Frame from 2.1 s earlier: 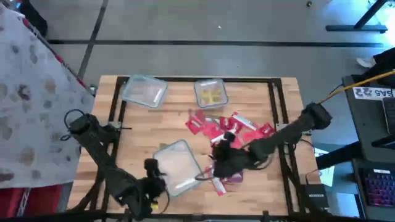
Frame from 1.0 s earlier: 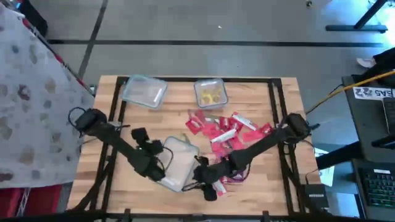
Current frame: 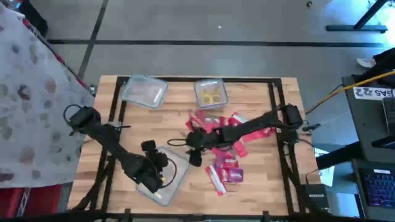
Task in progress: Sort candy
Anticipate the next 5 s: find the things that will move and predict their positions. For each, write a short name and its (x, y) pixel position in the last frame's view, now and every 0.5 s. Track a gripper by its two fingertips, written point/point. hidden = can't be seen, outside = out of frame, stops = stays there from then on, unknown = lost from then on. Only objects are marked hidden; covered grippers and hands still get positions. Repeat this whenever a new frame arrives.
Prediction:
clear plastic container: (164, 175) (163, 175) (164, 175) (172, 162) (178, 155) (180, 155) stops
clear lid with blue rim: (163, 176) (162, 176) (163, 176) (172, 163) (178, 155) (180, 155) stops
red candy packet: (194, 125) (194, 124) (194, 116) stops
robot's left gripper: (161, 154)/(163, 159) (159, 154)/(161, 160) (166, 151)/(168, 156) (184, 137)/(185, 142) (190, 148)/(191, 154) (188, 152)/(189, 158) (188, 152)/(189, 158) (187, 151)/(188, 157) (189, 153)/(190, 158) (191, 149)/(192, 155) (173, 150)/(175, 156)
robot's right gripper: (186, 152)/(187, 146) (183, 147)/(185, 142) (206, 126)/(207, 123) (199, 158)/(200, 154) (204, 172)/(204, 168) (198, 171)/(199, 163) (196, 168)/(198, 159) (196, 175)/(196, 166) (203, 174)/(204, 164) (203, 160)/(206, 150) (207, 148)/(212, 141)

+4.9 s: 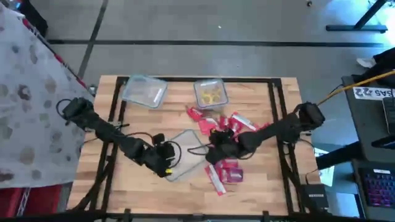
clear lid with blue rim: (183, 155) (179, 152) (181, 150) (183, 147) (183, 150) (183, 154) stops
robot's left gripper: (174, 151)/(175, 157) (173, 142)/(174, 148) (175, 142)/(176, 148) (178, 139)/(179, 144) (184, 143)/(185, 149) (189, 150)/(190, 157) (192, 156)/(193, 162) (193, 156)/(194, 162) (199, 156)/(199, 162) (179, 141)/(182, 146) (192, 145)/(193, 151)
robot's right gripper: (208, 147)/(213, 140) (206, 160)/(210, 152) (207, 157)/(212, 149) (199, 157)/(203, 151) (197, 180)/(198, 174) (202, 172)/(204, 165) (198, 174)/(198, 168) (203, 193)/(201, 186) (206, 155)/(209, 149) (202, 162)/(205, 157) (183, 182)/(183, 175)

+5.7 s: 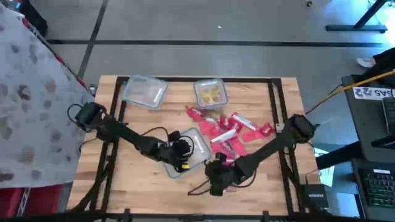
clear plastic container: (186, 153) (187, 153) (189, 153) (189, 153) (186, 155) (183, 158) (180, 158) (178, 158) (178, 156) (184, 149) (184, 149)
clear lid with blue rim: (186, 153) (187, 153) (189, 153) (189, 153) (186, 155) (183, 158) (180, 158) (178, 159) (178, 156) (184, 148) (184, 148)
robot's left gripper: (191, 147)/(193, 153) (191, 149)/(193, 155) (193, 149)/(195, 155) (194, 153)/(195, 159) (193, 155)/(195, 160) (191, 155)/(192, 161) (187, 149)/(188, 155) (186, 148)/(187, 154) (178, 149)/(181, 154) (190, 152)/(191, 158) (189, 153)/(191, 159)
robot's right gripper: (207, 177)/(208, 170) (203, 166)/(205, 160) (201, 174)/(201, 168) (209, 186)/(207, 179) (202, 172)/(199, 167) (196, 171)/(196, 171) (190, 173)/(190, 172) (192, 175)/(190, 170) (206, 152)/(207, 145) (195, 184)/(193, 179) (209, 174)/(209, 168)

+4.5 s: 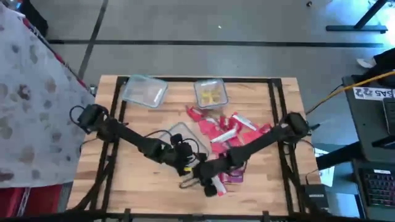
clear lid with blue rim: (184, 148) (184, 148) (184, 148) (184, 148) (184, 148) (184, 147) (183, 143) (197, 132) (225, 116) (248, 87) (253, 95)
robot's left gripper: (190, 152)/(191, 158) (189, 153)/(191, 159) (189, 153)/(190, 159) (190, 153)/(192, 159) (192, 154)/(193, 159) (193, 155)/(195, 160) (186, 148)/(188, 154) (173, 133)/(176, 139) (170, 133)/(173, 139) (172, 136)/(175, 142) (174, 139)/(176, 145)
robot's right gripper: (194, 183)/(192, 178) (209, 174)/(209, 169) (200, 169)/(202, 161) (199, 181)/(198, 172) (204, 187)/(200, 178) (200, 171)/(198, 165) (195, 165)/(195, 165) (200, 138)/(200, 138) (226, 111)/(226, 111) (248, 75)/(248, 75) (243, 105)/(243, 105)

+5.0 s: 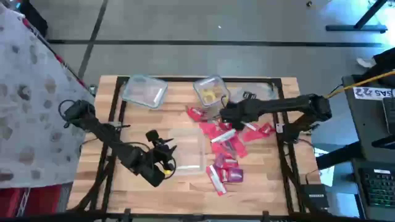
clear lid with blue rim: (253, 96) (243, 105) stops
pink and white candy packet: (224, 138) (224, 138) (224, 138) (224, 138) (222, 140) (217, 146) (216, 152) stops
robot's right gripper: (242, 108)/(242, 108) (234, 118)/(234, 117) (229, 132)/(232, 125) (230, 156)/(232, 149) (228, 153)/(231, 147) (228, 150)/(229, 150) (231, 147)/(231, 146) (228, 147)/(230, 143) (225, 146)/(227, 142) (223, 143)/(223, 143) (195, 140)/(195, 140)

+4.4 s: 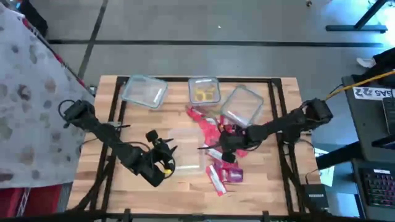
robot's left gripper: (174, 139)/(177, 145) (169, 142)/(172, 148) (167, 141)/(170, 147) (167, 141)/(170, 147) (167, 141)/(170, 147) (167, 140)/(170, 146) (167, 139)/(171, 145) (167, 139)/(171, 145) (167, 142)/(170, 148) stops
robot's right gripper: (225, 145)/(225, 145) (200, 139)/(200, 139) (192, 139)/(192, 139) (191, 138)/(191, 133) (210, 143)/(211, 137) (230, 153)/(231, 148) (233, 152)/(233, 149) (235, 142)/(235, 142) (197, 145)/(197, 145) (191, 139)/(191, 137) (197, 135)/(198, 130)

